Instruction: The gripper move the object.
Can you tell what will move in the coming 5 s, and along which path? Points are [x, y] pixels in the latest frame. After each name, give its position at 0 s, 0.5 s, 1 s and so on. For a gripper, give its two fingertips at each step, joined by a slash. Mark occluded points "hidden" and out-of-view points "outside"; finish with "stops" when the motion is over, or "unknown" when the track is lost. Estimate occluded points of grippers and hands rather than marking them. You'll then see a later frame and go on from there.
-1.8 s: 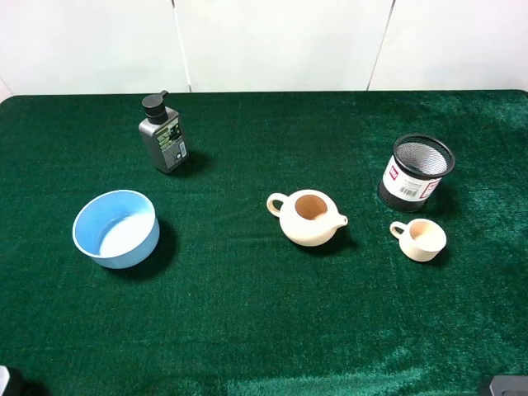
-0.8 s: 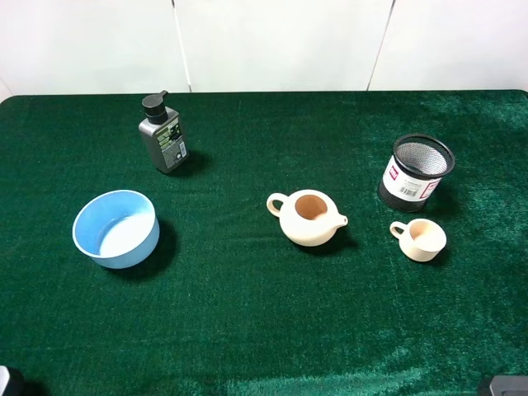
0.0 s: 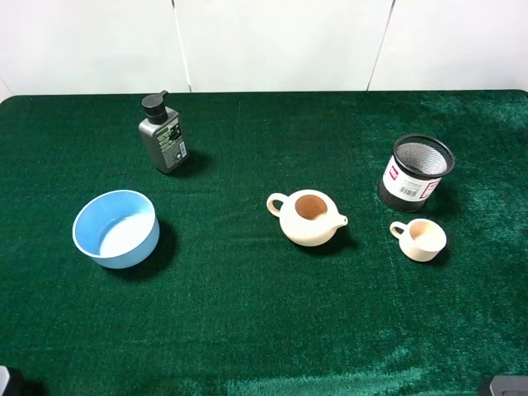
black robot gripper: outside outside [8, 145]/[56, 150] [114, 108]/[172, 130] [218, 74]/[287, 111] [287, 86]/[353, 126] [290, 120]/[345, 166] [280, 150]/[327, 197] [277, 164]/[321, 210] [274, 170]/[316, 215] [271, 177]/[311, 221]

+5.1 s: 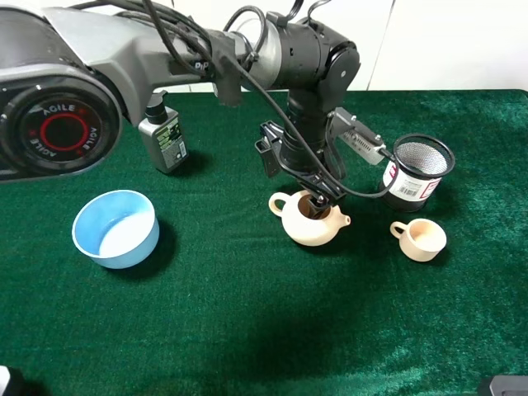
cream ceramic teapot: [310, 217] [308, 213] [303, 208] [303, 200] [288, 137] [267, 73] [191, 25] [66, 19] hidden [0, 148] [0, 160]
black robot gripper: [271, 177]/[311, 222] [279, 192]/[299, 212] [286, 199]/[291, 204] [286, 188]/[291, 193] [267, 127]/[272, 132] [243, 63]/[250, 68] outside outside outside outside outside

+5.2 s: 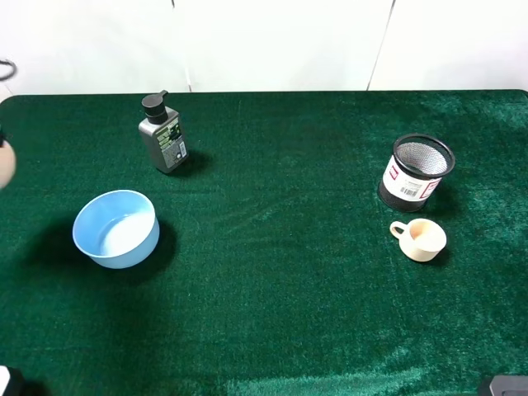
cream ceramic teapot: [0, 165] [33, 172] [43, 172] [52, 173] [56, 175] stops
black robot gripper: outside [17, 174]/[23, 173] [27, 175]/[33, 174] [38, 176]/[43, 175] [30, 177]/[52, 175] [16, 175]/[56, 174] [0, 159]/[50, 159] [0, 122]/[21, 120] outside outside outside

